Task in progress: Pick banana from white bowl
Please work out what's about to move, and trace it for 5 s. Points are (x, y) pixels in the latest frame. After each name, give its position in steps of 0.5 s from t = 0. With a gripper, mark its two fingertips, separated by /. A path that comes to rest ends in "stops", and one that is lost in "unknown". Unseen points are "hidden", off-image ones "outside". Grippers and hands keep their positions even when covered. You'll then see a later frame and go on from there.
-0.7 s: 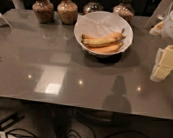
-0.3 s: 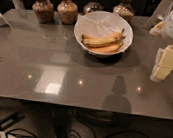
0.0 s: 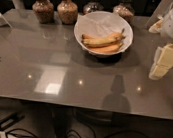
robot gripper: (153, 78)/(149, 31) (136, 65)/(136, 23) (121, 53)/(122, 16) (114, 46)/(116, 11) (110, 45)/(113, 12) (107, 46)/(111, 17) (105, 45)/(108, 26) (104, 46)/(106, 31) (105, 49)/(107, 33) (105, 50)/(107, 36) (105, 48)/(107, 37)

